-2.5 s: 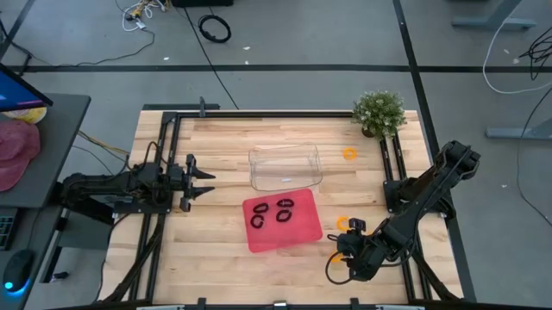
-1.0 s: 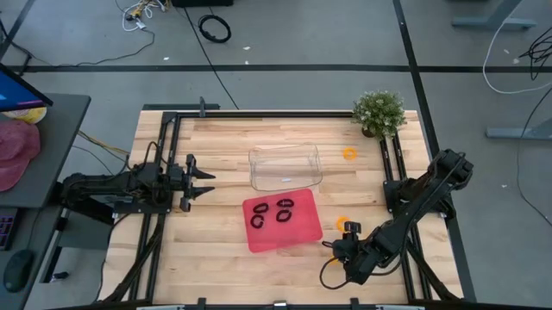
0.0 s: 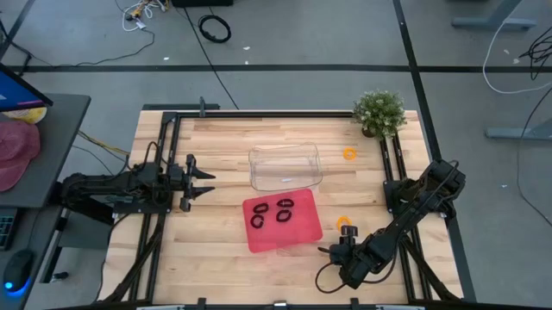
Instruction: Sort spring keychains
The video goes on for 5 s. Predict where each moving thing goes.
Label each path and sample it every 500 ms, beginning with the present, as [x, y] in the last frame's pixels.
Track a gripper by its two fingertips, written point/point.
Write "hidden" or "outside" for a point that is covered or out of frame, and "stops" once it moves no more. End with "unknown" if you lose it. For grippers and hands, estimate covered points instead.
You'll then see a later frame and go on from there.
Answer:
orange spring keychain: hidden hidden hidden hidden hidden hidden hidden [341, 246] [325, 231] [304, 200] [299, 189]
robot's right gripper: [337, 261]/[337, 248] [337, 261]/[337, 248] [337, 259]/[337, 252] [337, 256]/[337, 256] [337, 256]/[337, 256] [340, 256]/[340, 256] [345, 253]/[345, 253] [345, 250]/[345, 250] [328, 235]/[328, 235] [306, 203]/[306, 202] [296, 182]/[296, 182]

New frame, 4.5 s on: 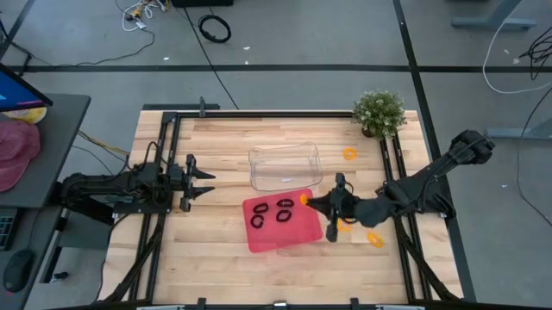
orange spring keychain: [304, 200] [299, 189] [295, 178] [287, 173] [282, 175] [277, 176] [274, 177] [277, 171] [277, 159] [279, 148] [277, 144]
robot's right gripper: [306, 203]/[306, 202] [296, 182]/[296, 182] [294, 174]/[294, 174] [287, 175]/[287, 175] [283, 177]/[283, 177] [275, 181]/[275, 181] [276, 180]/[276, 180] [281, 175]/[281, 175] [281, 162]/[281, 162] [282, 152]/[282, 152] [281, 148]/[281, 148]

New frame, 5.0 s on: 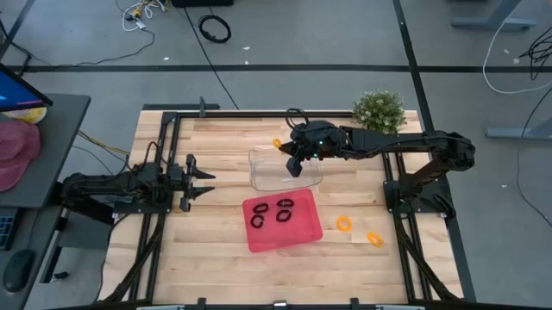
orange spring keychain: [277, 144] [277, 144] [277, 144] [277, 145] [278, 155] [273, 183] stops
robot's right gripper: [281, 148]/[281, 148] [281, 148]/[281, 148] [281, 148]/[281, 148] [281, 149]/[281, 149] [278, 153]/[283, 145] [276, 155]/[284, 142] [277, 155]/[284, 142] [277, 159]/[283, 147] [284, 171]/[289, 159] [298, 180]/[302, 166] [312, 180]/[316, 164]

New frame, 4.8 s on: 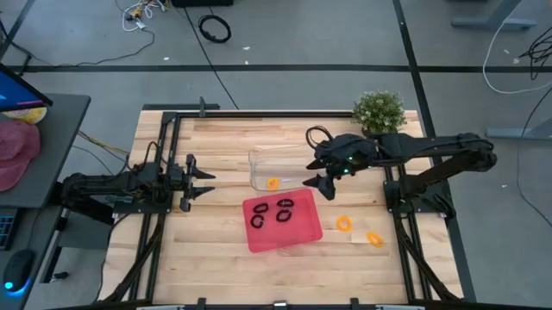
robot's right gripper: [304, 183]/[307, 168] [322, 183]/[327, 167] [340, 194]/[346, 178] [350, 200]/[356, 186] [347, 217]/[353, 203] [343, 229]/[348, 214] [351, 236]/[355, 220] [357, 239]/[362, 223] [359, 239]/[365, 224] stops

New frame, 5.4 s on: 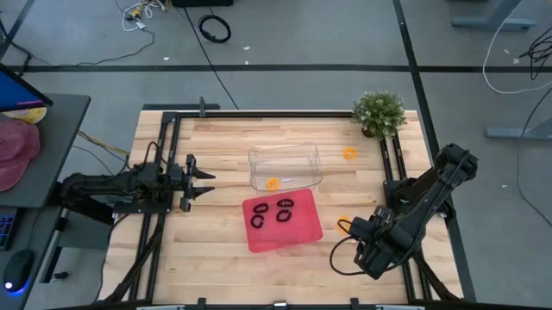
robot's right gripper: [361, 242]/[367, 228] [359, 245]/[365, 231] [359, 249]/[364, 234] [366, 255]/[370, 240] [365, 255]/[370, 240] [372, 250]/[379, 236] [372, 250]/[379, 236] [373, 242]/[381, 230] [372, 236]/[380, 224] [370, 232]/[378, 219] [366, 233]/[372, 221]

